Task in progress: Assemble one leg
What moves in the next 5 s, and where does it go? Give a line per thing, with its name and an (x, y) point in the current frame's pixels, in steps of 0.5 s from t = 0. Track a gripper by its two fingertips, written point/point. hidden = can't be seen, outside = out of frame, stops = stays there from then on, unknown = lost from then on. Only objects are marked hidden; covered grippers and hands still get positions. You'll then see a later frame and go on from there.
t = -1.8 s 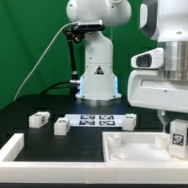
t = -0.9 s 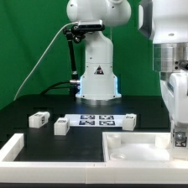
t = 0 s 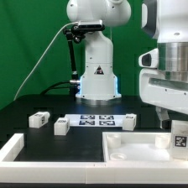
white table leg with tags: (181, 141) (181, 141) (180, 140) (178, 141) (178, 142) (177, 142) (177, 142) (178, 142) (178, 142) (179, 142) (180, 142)
gripper: (167, 130)/outside (165, 131)/outside (161, 133)/outside (169, 134)/(186, 135) (169, 134)/(183, 137) (171, 133)/(177, 138) (174, 133)/(174, 138) (174, 131)/(176, 141) (169, 130)/outside (167, 131)/outside (166, 131)/outside

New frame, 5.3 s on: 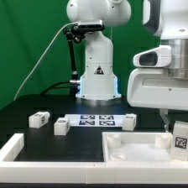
white table leg with tags: (181, 142) (180, 142) (180, 142) (181, 142) (179, 142) (179, 142) (179, 142) (179, 142) (177, 142) (178, 142) (179, 142)
gripper: (173, 132)/outside (172, 132)/(186, 135) (176, 131)/(185, 136) (181, 131)/(181, 136) (182, 131)/(181, 136) (176, 128)/outside (167, 129)/outside (160, 131)/outside (169, 133)/(186, 135) (170, 133)/(184, 136) (174, 132)/(180, 136)

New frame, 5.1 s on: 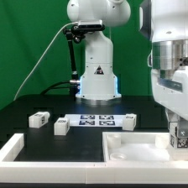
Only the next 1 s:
white table leg with tags: (179, 142) (177, 142) (175, 142)
gripper: (175, 132)/(180, 136) (176, 132)/(175, 136) (175, 131)/(173, 137)

